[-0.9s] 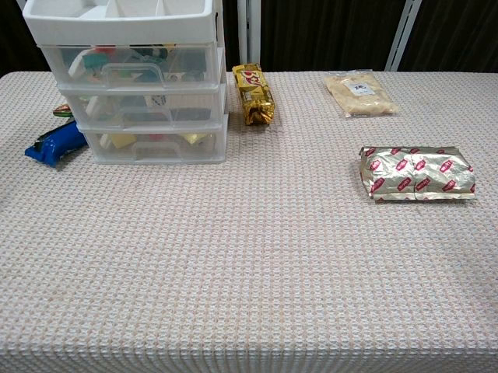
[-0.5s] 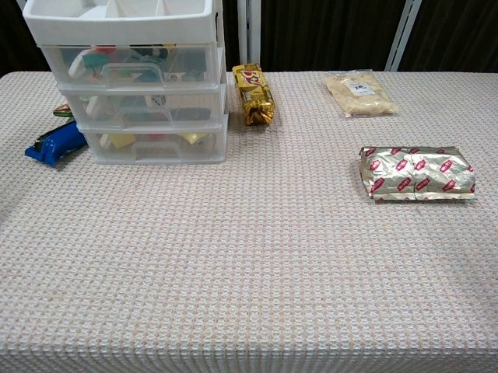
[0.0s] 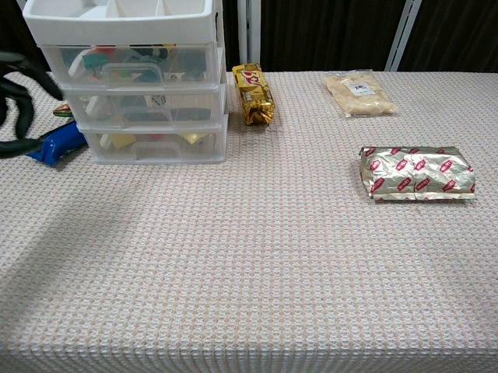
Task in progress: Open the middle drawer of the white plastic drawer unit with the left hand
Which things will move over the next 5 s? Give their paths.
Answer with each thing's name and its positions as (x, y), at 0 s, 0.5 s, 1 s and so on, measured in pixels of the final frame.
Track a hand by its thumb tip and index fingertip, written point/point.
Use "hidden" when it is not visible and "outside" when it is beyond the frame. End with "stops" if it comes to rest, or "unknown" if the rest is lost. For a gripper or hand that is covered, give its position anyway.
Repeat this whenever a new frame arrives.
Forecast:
clear plastic drawer: (138, 54) (138, 54) (138, 54) (140, 51) (139, 50) (132, 60) (130, 64) (130, 64) (130, 64) (116, 90) (116, 97)
black and grey wind-up toy: (149, 54) (149, 54) (149, 54) (151, 51) (151, 49) (145, 57) (142, 61) (142, 61) (142, 61) (131, 84) (132, 94)
small red cup: (105, 47) (105, 47) (105, 47) (107, 45) (107, 43) (102, 50) (98, 53) (98, 53) (98, 53) (81, 69) (74, 75)
yellow rubber duck: (166, 45) (166, 45) (166, 45) (167, 43) (167, 42) (163, 48) (160, 51) (160, 51) (160, 51) (153, 71) (149, 76)
teal binder clip: (96, 64) (96, 64) (96, 64) (98, 61) (97, 61) (89, 70) (86, 75) (86, 75) (86, 75) (70, 99) (66, 111)
left robot hand: (40, 144)/(61, 98) (151, 117)/(158, 78) (148, 106)/(150, 75) (152, 92)/(155, 70) (150, 86)/(157, 70) (138, 102)/(148, 84) (114, 130)/(122, 98) (47, 109)/(67, 66) (65, 109)/(92, 69) (47, 135)/(72, 113) (30, 137)/(73, 93)

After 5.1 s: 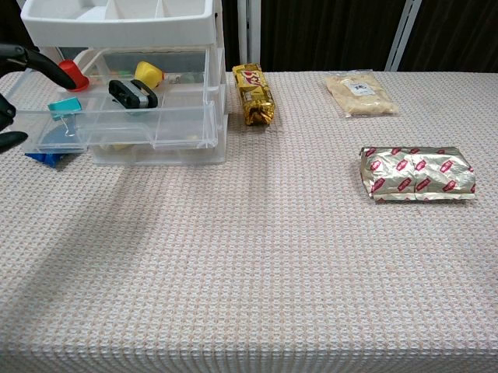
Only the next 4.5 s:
black and grey wind-up toy: (133, 95) (133, 95) (133, 95) (133, 95) (134, 95) (120, 58) (174, 140) (210, 246) (208, 272) (198, 277)
left robot hand: (26, 136)/(74, 86) (8, 76)/(52, 10) (71, 93)/(117, 46) (106, 107)/(154, 71) (119, 107)/(151, 89) (108, 71)/(131, 54) (154, 154)/(187, 136) (191, 241)/(232, 226) (161, 210)/(235, 165) (67, 64)/(93, 0)

